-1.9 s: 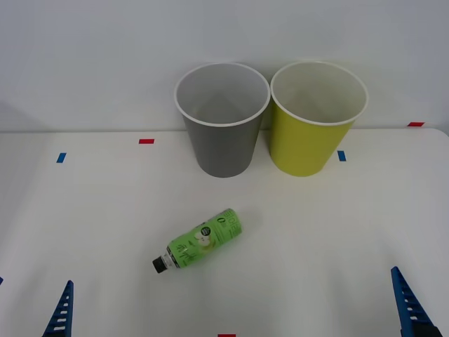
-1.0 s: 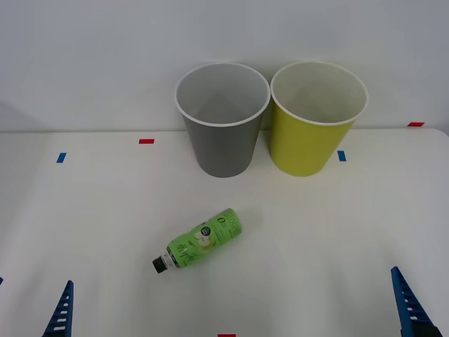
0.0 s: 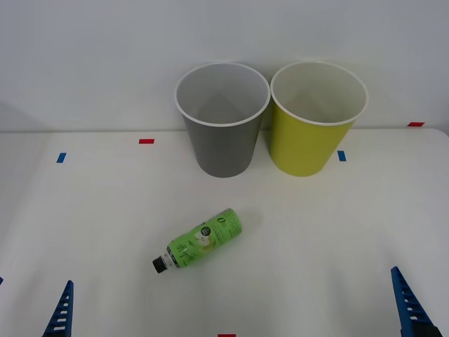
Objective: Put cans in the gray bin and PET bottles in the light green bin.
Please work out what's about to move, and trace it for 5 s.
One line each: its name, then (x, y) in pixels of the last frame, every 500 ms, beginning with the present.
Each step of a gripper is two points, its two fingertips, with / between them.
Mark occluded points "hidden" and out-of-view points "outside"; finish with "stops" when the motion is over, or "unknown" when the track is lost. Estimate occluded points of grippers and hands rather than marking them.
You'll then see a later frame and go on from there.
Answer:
robot's left gripper: (67, 285)/(2, 281) (67, 285)/(2, 281) (72, 292)/(9, 288) (90, 297)/(32, 283) (118, 283)/(72, 256) (146, 279)/(104, 247) (155, 269)/(117, 234) (180, 267)/(146, 227) (198, 251)/(167, 211) (213, 244)/(184, 203) (222, 245)/(193, 205)

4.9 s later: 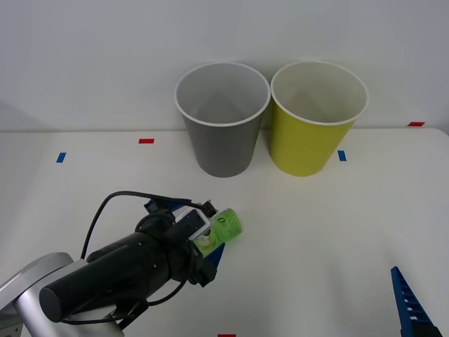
green-label PET bottle with black cap: (201, 239) (201, 239) (201, 239) (201, 239) (201, 239) (201, 239) (201, 239) (201, 239) (200, 239) (198, 237) (185, 221)
robot's left gripper: (222, 244)/(192, 205) (218, 248)/(192, 207) (234, 248)/(209, 208) (236, 249)/(215, 208) (234, 252)/(210, 214) (233, 255)/(210, 217) (237, 254)/(212, 217) (235, 251)/(211, 215) (228, 238)/(217, 224) (221, 232)/(218, 227) (213, 216)/(209, 211)

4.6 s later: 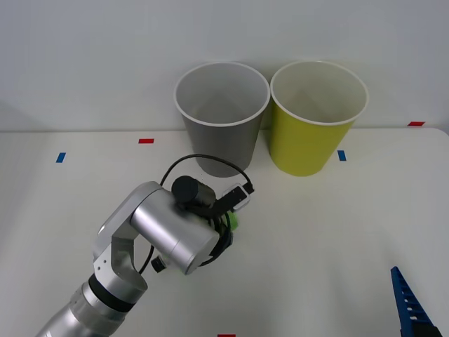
green-label PET bottle with black cap: (198, 237) (182, 217) (166, 197) (151, 176) (135, 137) (132, 95) (153, 37) (203, 2) (256, 0) (309, 0) (335, 0)
robot's left gripper: (221, 228)/(217, 223) (212, 212)/(207, 207) (184, 186)/(178, 181) (172, 150)/(165, 147) (153, 111)/(145, 107) (152, 70)/(143, 66) outside outside outside outside outside

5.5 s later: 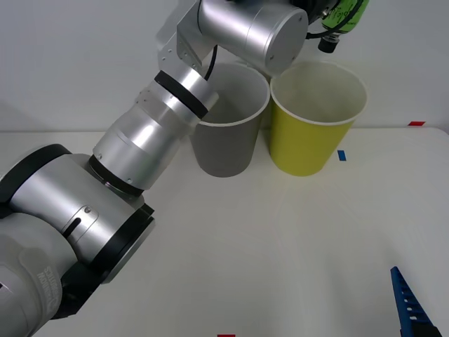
green-label PET bottle with black cap: (356, 0) (370, 1) (354, 12) (351, 19) (330, 99) (327, 120) (327, 124) (326, 128) (326, 128) (327, 127) (328, 122)
robot's left gripper: outside outside outside outside outside outside outside outside (251, 13)/outside (176, 65)/(114, 40) (114, 112)/(50, 97)

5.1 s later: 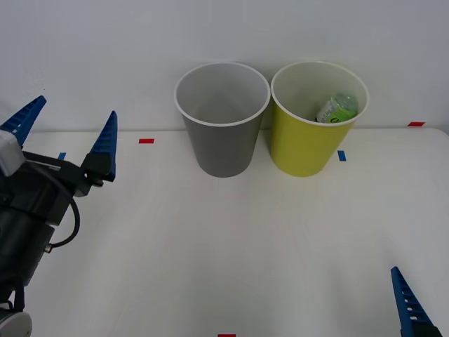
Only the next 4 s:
robot's left gripper: (108, 119)/(42, 105) (90, 170)/(23, 161) (81, 214)/(11, 206) (79, 281)/(8, 274) (76, 319)/(0, 314) (78, 334)/(3, 329) stops

